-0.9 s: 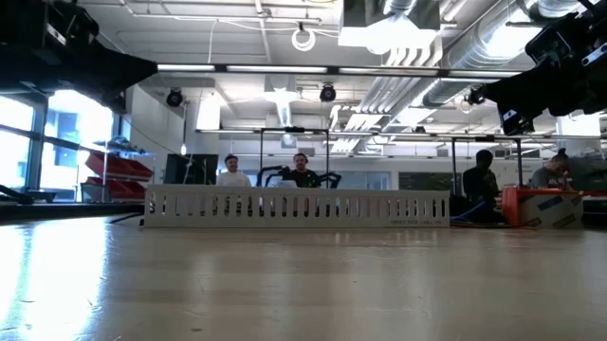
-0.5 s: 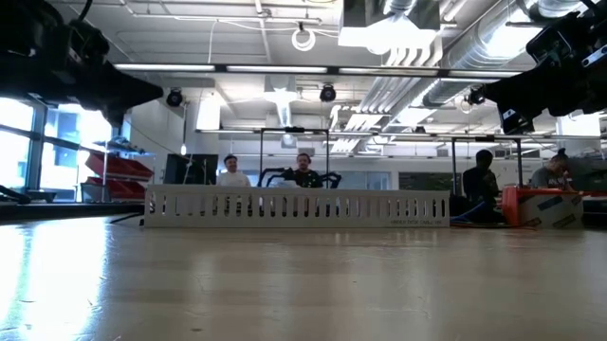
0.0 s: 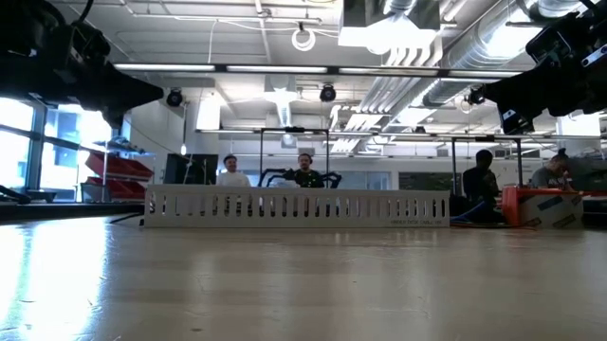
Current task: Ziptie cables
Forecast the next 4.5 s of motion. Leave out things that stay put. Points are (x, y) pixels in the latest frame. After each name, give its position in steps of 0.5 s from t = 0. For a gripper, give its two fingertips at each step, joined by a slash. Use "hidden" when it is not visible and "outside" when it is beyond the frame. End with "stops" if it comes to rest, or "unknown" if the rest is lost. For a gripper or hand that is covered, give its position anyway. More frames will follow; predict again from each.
robot's left gripper: (165, 96)/(165, 96) (157, 83)/(157, 83) (156, 82)/(156, 82) (156, 82)/(155, 82) (156, 82)/(156, 82) (155, 81)/(155, 81) (145, 72)/(145, 72) stops
robot's right gripper: (484, 92)/(484, 92) (497, 65)/(497, 65) stops

